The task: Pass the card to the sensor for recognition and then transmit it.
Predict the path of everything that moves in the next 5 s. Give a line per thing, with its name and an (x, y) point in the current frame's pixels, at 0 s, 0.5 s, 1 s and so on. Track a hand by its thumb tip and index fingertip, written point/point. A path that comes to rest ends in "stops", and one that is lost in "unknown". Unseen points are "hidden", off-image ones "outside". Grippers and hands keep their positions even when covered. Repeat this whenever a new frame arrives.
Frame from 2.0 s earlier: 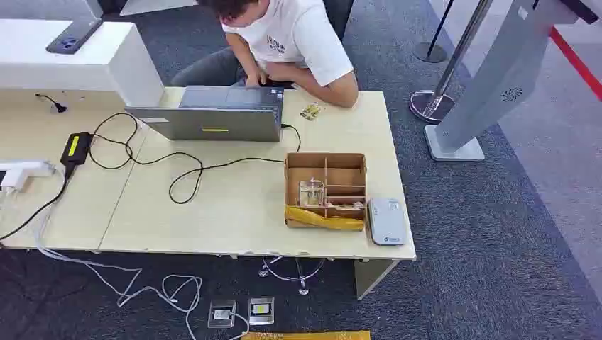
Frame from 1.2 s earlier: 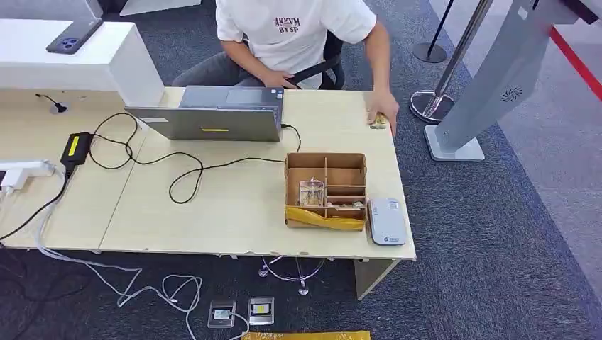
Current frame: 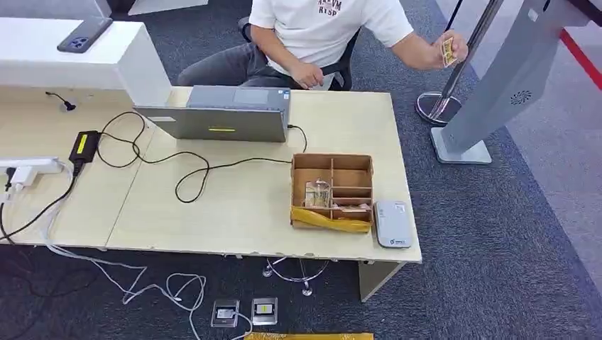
yellow patterned card: (449, 52) (432, 52) (423, 76) (427, 79) (414, 92) (388, 117) (380, 123) (381, 119) (381, 121) (391, 133) (415, 165)
robot hand: outside outside outside outside outside (373, 131)/(384, 66) (377, 122)/(383, 79) (381, 109)/(383, 99) (378, 115)/(380, 104) (385, 131)/(387, 121) (413, 164)/(415, 155)
human hand on the right: (442, 51)/(451, 39) (426, 44)/(436, 39) (415, 68)/(425, 66) (417, 72)/(426, 70) (400, 85)/(409, 85) (370, 110)/(378, 113) (360, 116)/(368, 121) (358, 111)/(366, 118) (322, 94)/(329, 103) (319, 109)/(326, 116) (315, 113)/(322, 118)

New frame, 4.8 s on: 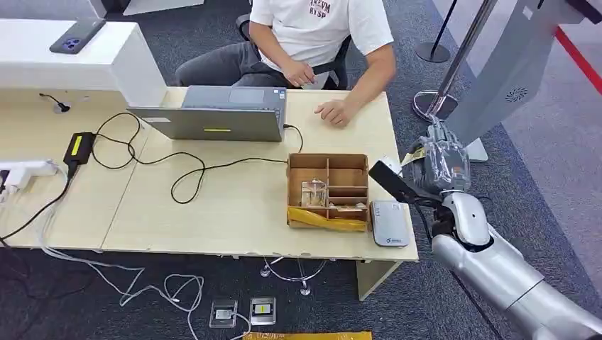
yellow patterned card: (415, 156) (415, 176) (409, 193) (396, 204) (395, 209) (397, 219) (398, 220) (411, 174) (410, 136) (382, 125) (355, 115)
robot hand: (414, 154)/(416, 146) (412, 175)/(414, 167) (402, 192)/(405, 184) (389, 202)/(393, 193) (388, 208)/(392, 199) (392, 215)/(396, 207) (392, 217)/(396, 209) (405, 171)/(409, 163) (412, 134)/(417, 119) (406, 128)/(412, 96) (399, 121)/(407, 73)
human hand on the right: (316, 112)/(323, 117) (314, 115)/(321, 119) (313, 116)/(320, 120) (313, 116)/(320, 120) (313, 116)/(320, 120) (313, 116)/(320, 120) (316, 110)/(323, 116) (320, 106)/(325, 114) (325, 104)/(329, 112) (331, 103)/(336, 112) (338, 102)/(343, 111)

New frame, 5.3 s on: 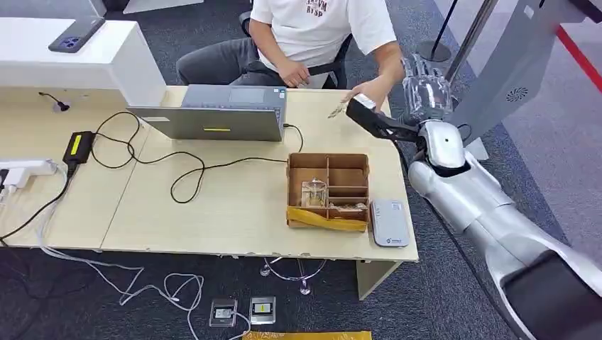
yellow patterned card: (339, 109) (324, 116) stops
robot hand: (395, 117)/(404, 59) (388, 140)/(394, 75) (361, 191)/(363, 123) (334, 223)/(336, 160) (331, 235)/(338, 176) (335, 221)/(342, 165) (335, 218)/(340, 164) (335, 218)/(337, 164) (332, 223)/(333, 170) (333, 226)/(335, 175) (334, 228)/(335, 176)
human hand on the right: (341, 101)/(347, 111) (335, 121)/(341, 129) (336, 137)/(341, 142) stops

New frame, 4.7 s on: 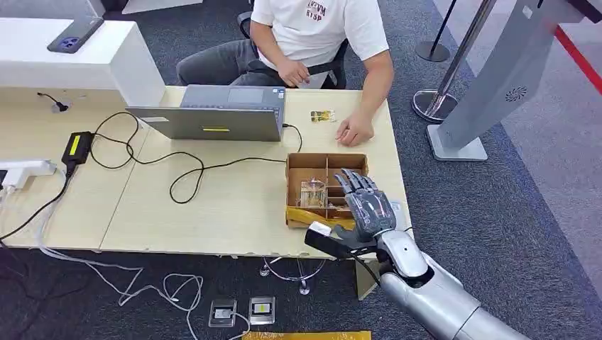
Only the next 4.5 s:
small brown packet: (348, 207) (348, 207) (346, 208) (345, 210) (345, 208) (353, 167) (356, 137) (353, 122) (350, 115) (319, 149)
robot hand: (333, 227)/(335, 175) (335, 229)/(336, 178) (342, 208)/(343, 197) (341, 210)/(342, 200) (342, 208)/(343, 198) (350, 165)/(352, 155) (354, 133)/(355, 124) (353, 116)/(355, 107) (351, 114)/(357, 76) (359, 127)/(363, 69)
human hand on the right: (336, 137)/(341, 142) (336, 137)/(341, 142) (336, 137)/(341, 142) (336, 137)/(341, 142) (336, 137)/(341, 142) (336, 135)/(342, 141) (341, 122)/(345, 141) (346, 116)/(344, 135) (343, 114)/(340, 127) (325, 144)/(325, 158)

